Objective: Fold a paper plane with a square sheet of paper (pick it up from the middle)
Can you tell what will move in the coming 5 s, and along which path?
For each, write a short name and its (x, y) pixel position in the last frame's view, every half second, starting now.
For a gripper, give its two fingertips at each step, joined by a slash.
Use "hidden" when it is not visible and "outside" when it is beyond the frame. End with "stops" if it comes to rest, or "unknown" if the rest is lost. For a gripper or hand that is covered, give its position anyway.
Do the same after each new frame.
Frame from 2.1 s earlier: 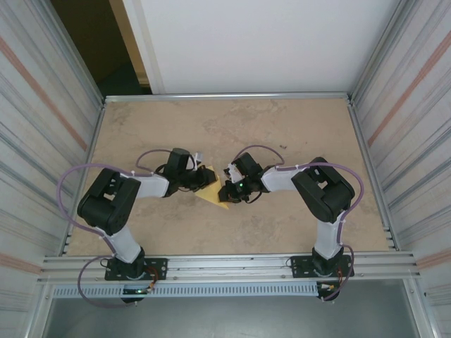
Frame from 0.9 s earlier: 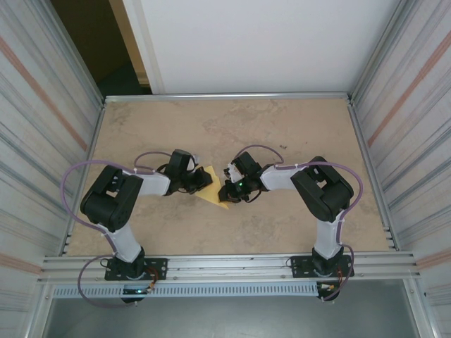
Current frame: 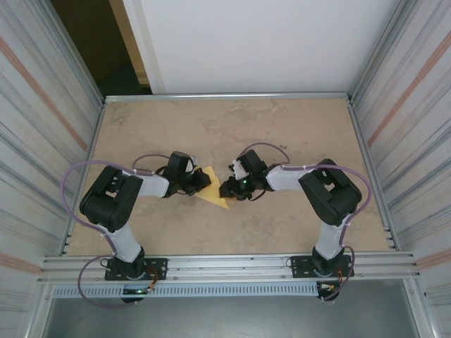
robot's right gripper: (219, 195)/(225, 197) (223, 188)/(228, 189) (220, 191)/(224, 191) (220, 194)/(221, 194) (219, 195)/(220, 196) (218, 195)/(221, 196) (218, 192)/(221, 192) (218, 200)/(220, 200) (219, 200)/(221, 200) (221, 202)/(223, 202) (224, 204)/(225, 204)

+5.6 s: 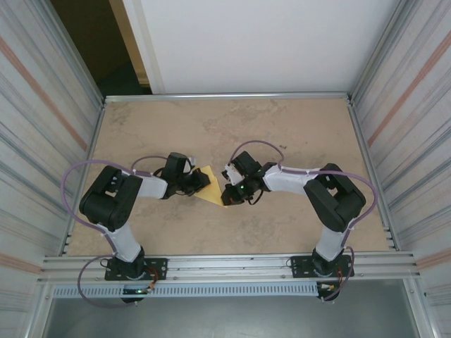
yellow folded paper plane: (205, 185) (205, 185) (205, 185) (205, 185) (204, 185) (205, 186) (218, 192) (226, 195) stops
robot's left gripper: (209, 183)/(210, 182) (209, 182)/(211, 181) (198, 178)/(201, 176) (194, 185)/(197, 183) (196, 190)/(197, 188) (197, 189)/(198, 188) (204, 188)/(205, 186) (213, 182)/(215, 181) (223, 187)/(225, 186) (228, 189)/(230, 188) (229, 187)/(230, 187)
robot's right gripper: (223, 203)/(223, 203) (220, 195)/(223, 195) (217, 187)/(225, 187) (212, 190)/(220, 188) (208, 191)/(213, 189) (212, 192)/(212, 192) (223, 200)/(224, 200) (231, 202)/(231, 202) (231, 201)/(231, 201) (228, 201)/(231, 201) (232, 203)/(236, 203)

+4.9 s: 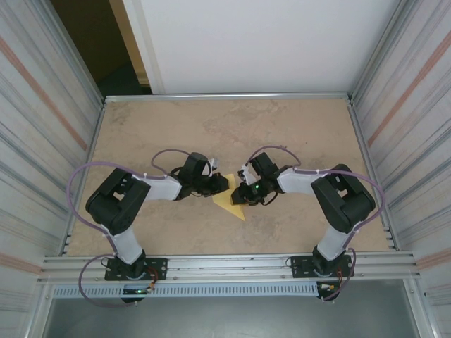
robot's left gripper: (229, 188)/(230, 187) (228, 187)/(230, 186) (227, 186)/(229, 186) (226, 186)/(228, 186) (223, 187)/(224, 187) (218, 187)/(220, 187) (227, 186)/(228, 186) (229, 193)/(231, 192) (226, 193)/(227, 193) (224, 191)/(225, 191) (230, 197)/(231, 196)

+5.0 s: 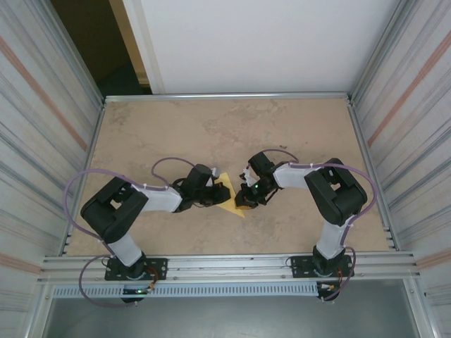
robot's left gripper: (230, 196)/(231, 196) (229, 199)/(230, 198) (229, 198)/(230, 198) (228, 197)/(229, 197) (227, 197)/(228, 196) (235, 190)/(236, 190) (230, 193)/(231, 192) (218, 188)/(219, 187) (206, 179)/(207, 179) (193, 168)/(194, 168) (218, 175)/(219, 174)

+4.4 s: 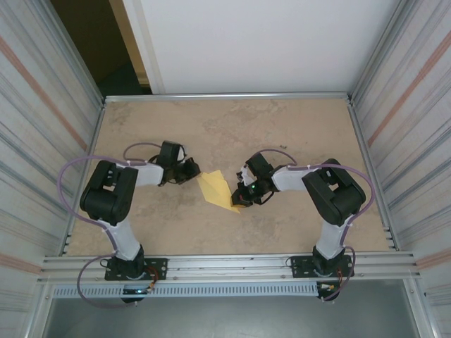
yellow folded paper plane: (216, 190) (216, 190) (217, 189) (217, 188) (217, 187) (216, 187) (216, 187) (215, 165) (214, 150) (215, 146) (216, 144)
robot's left gripper: (199, 172)/(199, 171) (209, 165)/(210, 165) (219, 184)/(219, 184) (219, 184)/(219, 184) (218, 182)/(219, 181) (204, 168)/(211, 163) (192, 179)/(200, 172) (195, 164)/(201, 157) (212, 156)/(216, 152) (217, 152)/(219, 151) (217, 151)/(218, 150)
robot's right gripper: (232, 205)/(233, 205) (232, 204)/(232, 204) (232, 205)/(233, 205) (238, 211)/(238, 211) (245, 208)/(248, 208) (227, 179)/(234, 180) (224, 180)/(225, 180) (224, 152)/(224, 152) (223, 141)/(223, 142) stops

